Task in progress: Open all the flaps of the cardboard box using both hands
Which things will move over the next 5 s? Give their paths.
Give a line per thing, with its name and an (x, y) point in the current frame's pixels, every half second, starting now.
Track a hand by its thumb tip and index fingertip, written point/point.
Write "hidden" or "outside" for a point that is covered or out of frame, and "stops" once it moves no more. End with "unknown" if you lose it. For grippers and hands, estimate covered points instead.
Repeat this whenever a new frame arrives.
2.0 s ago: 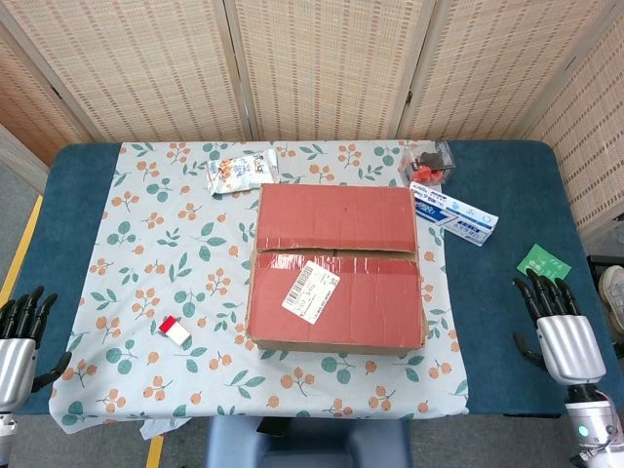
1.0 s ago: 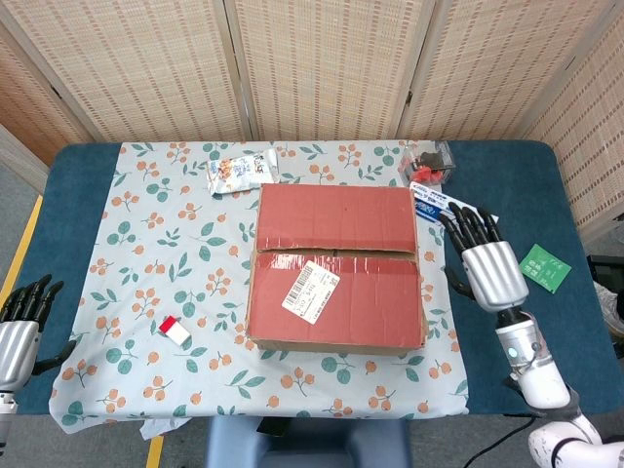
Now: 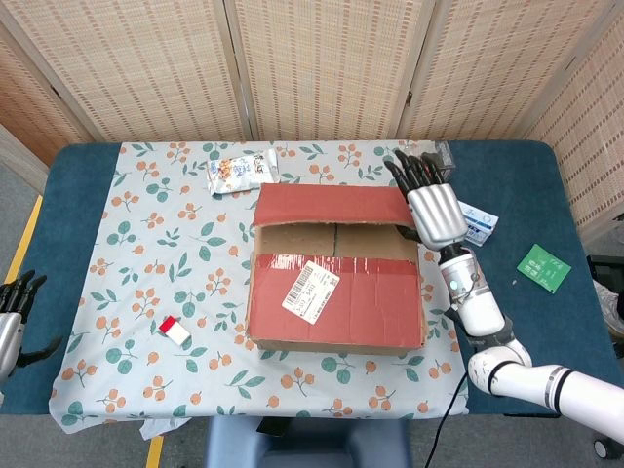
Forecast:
red and brown cardboard box: (336, 269) (336, 250) (336, 250) (336, 265) (336, 267) (336, 267) (336, 267) (335, 269) (333, 276) (332, 286) (332, 293)
left robot hand: (60, 338)/(46, 277) (56, 332)/(37, 274) (49, 330)/(30, 272) (53, 331)/(34, 273) (53, 333)/(34, 275) (52, 333)/(33, 276) (51, 333)/(30, 276) (55, 334)/(35, 275) (60, 336)/(42, 276) (59, 336)/(39, 275) (46, 333)/(21, 273)
right robot hand: (396, 226)/(384, 161) (407, 153)/(403, 95) (402, 167)/(398, 109) (383, 218)/(375, 165) (384, 240)/(374, 203) (377, 256)/(366, 224) (374, 269)/(359, 234) (383, 322)/(361, 277) (402, 384)/(376, 335) (387, 375)/(371, 337) (327, 308)/(327, 276)

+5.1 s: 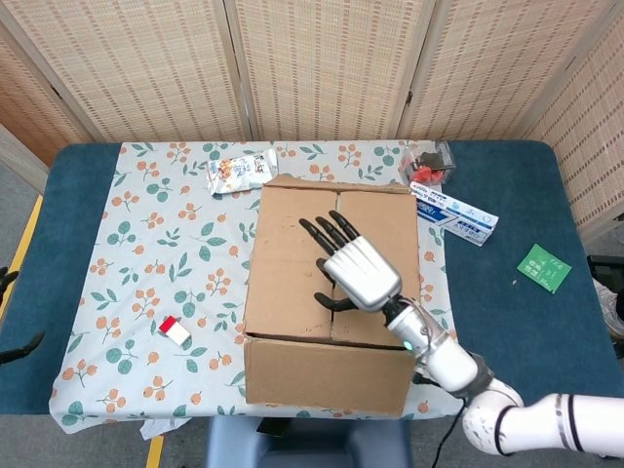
red and brown cardboard box: (331, 294) (331, 294) (331, 294) (331, 294) (332, 294) (333, 294) (344, 291) (351, 290) (342, 294) stops
left robot hand: (44, 332)/(18, 273) (39, 331)/(11, 272) (36, 331)/(6, 271) (35, 329)/(4, 270) (36, 329)/(7, 271) (45, 331)/(21, 272) (58, 332)/(40, 273) (67, 333)/(51, 275) (100, 328)/(96, 282) (178, 313)/(206, 299) (259, 282)/(279, 284)
right robot hand: (315, 294)/(319, 263) (303, 291)/(314, 259) (308, 292)/(312, 258) (318, 294)/(323, 261) (329, 293)/(336, 258) (379, 299)/(375, 261) (457, 308)/(444, 275) (499, 314)/(501, 289) (506, 322)/(524, 290) (541, 326)/(561, 290) (565, 318)/(583, 284)

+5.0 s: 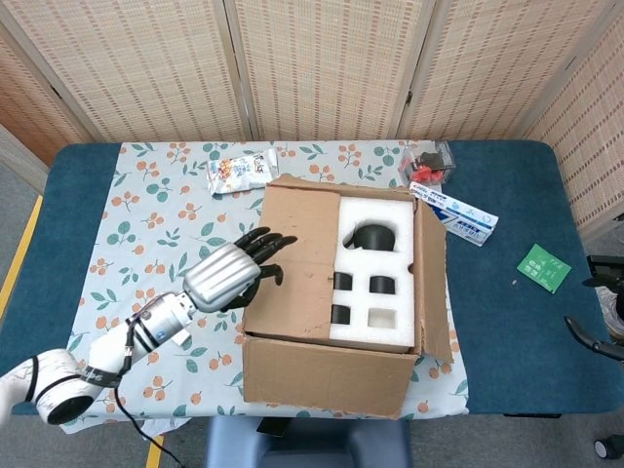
red and brown cardboard box: (343, 294) (343, 294) (343, 294) (343, 294) (343, 294) (339, 293) (338, 292) (338, 292) (338, 291) (338, 290) (331, 286)
left robot hand: (259, 282)/(279, 284) (300, 276)/(317, 278) (326, 272)/(343, 273) (332, 277)/(347, 275) (327, 273)/(342, 271) (319, 271)/(332, 267) (315, 268)/(328, 262) (311, 261)/(325, 247) (294, 250)/(308, 231) (272, 237)/(285, 215) (231, 229)/(244, 202)
right robot hand: (565, 318)/(583, 284) (592, 304)/(612, 276) outside outside outside outside outside outside outside (600, 307)/(622, 278) (597, 306)/(621, 277)

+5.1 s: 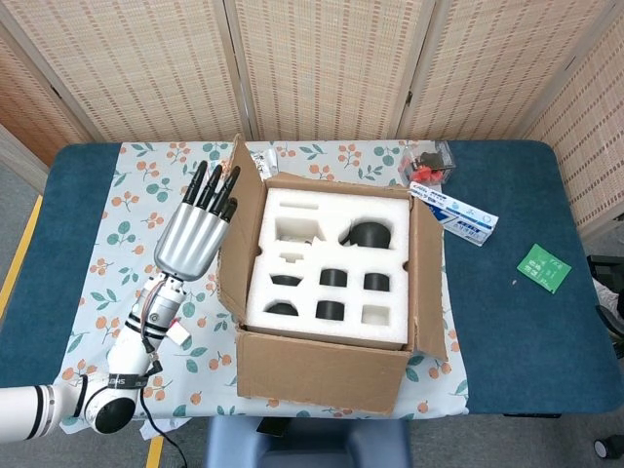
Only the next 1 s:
red and brown cardboard box: (330, 285) (312, 282) (337, 292)
left robot hand: (222, 228)/(235, 200) (172, 232)/(183, 202) (125, 261)/(137, 214)
right robot hand: (597, 306)/(621, 277) (611, 308)/(622, 281) (597, 308)/(621, 279)

